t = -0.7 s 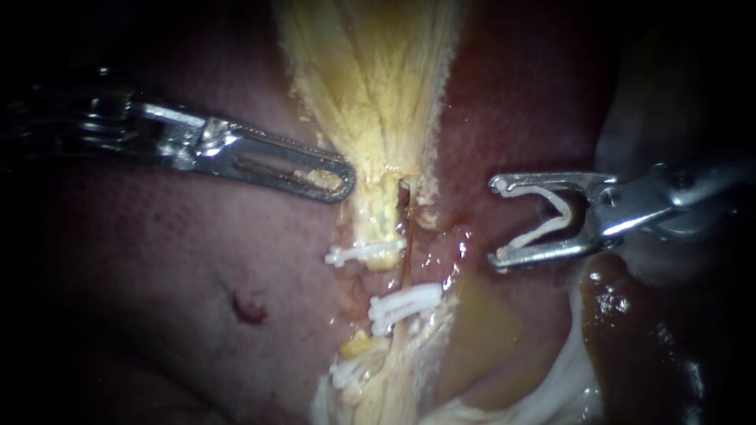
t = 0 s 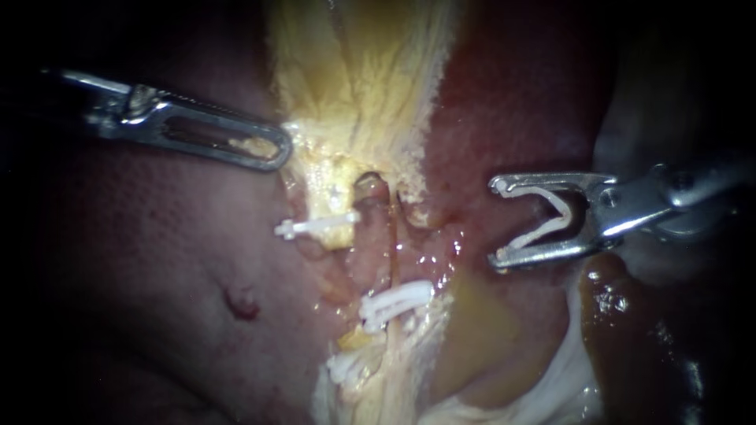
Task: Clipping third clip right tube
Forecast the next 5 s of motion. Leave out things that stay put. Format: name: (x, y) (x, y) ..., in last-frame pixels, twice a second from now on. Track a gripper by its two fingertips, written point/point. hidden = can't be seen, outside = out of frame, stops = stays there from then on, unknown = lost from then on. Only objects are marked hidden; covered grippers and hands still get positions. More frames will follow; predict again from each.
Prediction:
white surgical clip: (534, 220) (498, 220) (461, 220) (425, 221) (406, 227) (394, 233) (390, 235) (390, 241) (393, 254) (393, 249) (394, 243)
right gripper: (490, 184)/(490, 263) (456, 188)/(455, 262) (422, 192)/(420, 262) (387, 196)/(385, 261) (366, 204)/(368, 266) (354, 209)/(358, 270) (351, 211)/(353, 272) (349, 219)/(353, 278) (348, 234)/(358, 293) (346, 229)/(356, 282) (346, 228)/(354, 272)

